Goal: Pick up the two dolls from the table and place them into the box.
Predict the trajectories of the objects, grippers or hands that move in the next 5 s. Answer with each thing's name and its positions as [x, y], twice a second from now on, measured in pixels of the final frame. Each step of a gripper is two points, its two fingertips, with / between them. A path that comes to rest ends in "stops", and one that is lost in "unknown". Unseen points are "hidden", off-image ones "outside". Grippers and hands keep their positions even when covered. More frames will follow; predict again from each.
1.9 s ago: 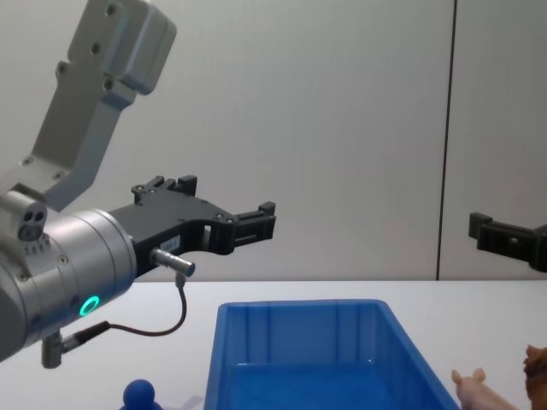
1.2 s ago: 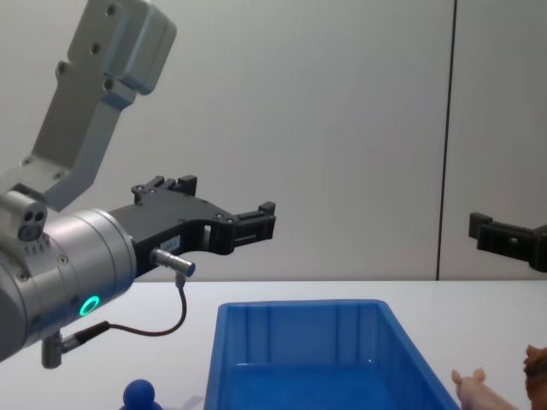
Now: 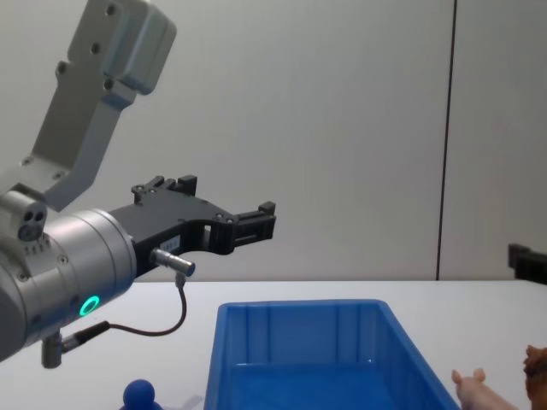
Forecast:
brown toy lion: [544, 386] [544, 386] [544, 386] [544, 386] [544, 386] [544, 386] [545, 379] [532, 355] [467, 322] [401, 290] [350, 350]
robot's right gripper: [514, 256]/outside [540, 306]/outside [535, 354]/outside [533, 389]/outside outside outside outside [545, 365]/outside [474, 285]/[499, 279] [385, 270]/[414, 262] [350, 278]/[408, 263]

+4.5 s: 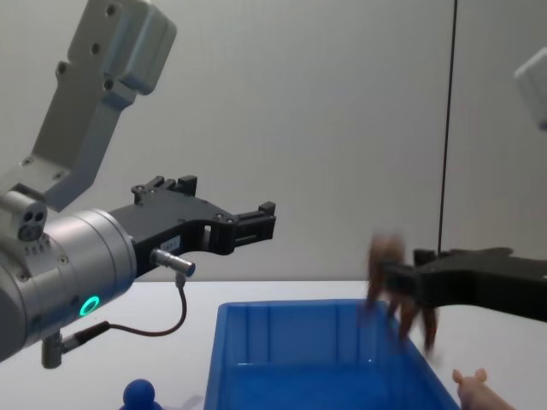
brown toy lion: [401, 290] [350, 350] [309, 398] [309, 398] [309, 398] [309, 398] [309, 398] [309, 398] [309, 398] [300, 397] [292, 396]
pink toy pig: [485, 401] [485, 401] [485, 401] [485, 401] [485, 401] [485, 400] [483, 379] [481, 357] [451, 315] [397, 356] [379, 406]
robot's right gripper: [385, 270]/[414, 262] [350, 278]/[408, 263] [380, 273]/[448, 258] [432, 297]/[505, 281] [452, 351]/[526, 331] [454, 405]/[527, 382] outside outside/[514, 403] [448, 330]/[475, 321] [364, 287]/[395, 276] [331, 291]/[395, 272]

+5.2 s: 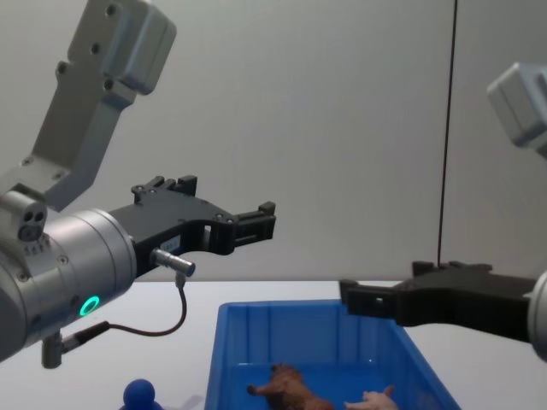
blue round-headed toy: [141, 407] [141, 407] [141, 407] [141, 407] [141, 407] [141, 407] [141, 407] [144, 399] [158, 317] [215, 289] hidden
robot's left gripper: [193, 188]/[266, 214] [193, 188]/[266, 214] [187, 194]/[260, 220] [143, 244]/[216, 267] [105, 313]/[179, 332] [94, 357]/[166, 374] [119, 386]/[164, 396] [139, 385]/[158, 390] [157, 299]/[171, 303] [209, 231]/[222, 235] [260, 197]/[304, 204]
robot's right gripper: [345, 292]/[414, 273] [411, 295]/[483, 278] [448, 298]/[524, 282] [459, 299]/[536, 284] [463, 299]/[540, 284] stops

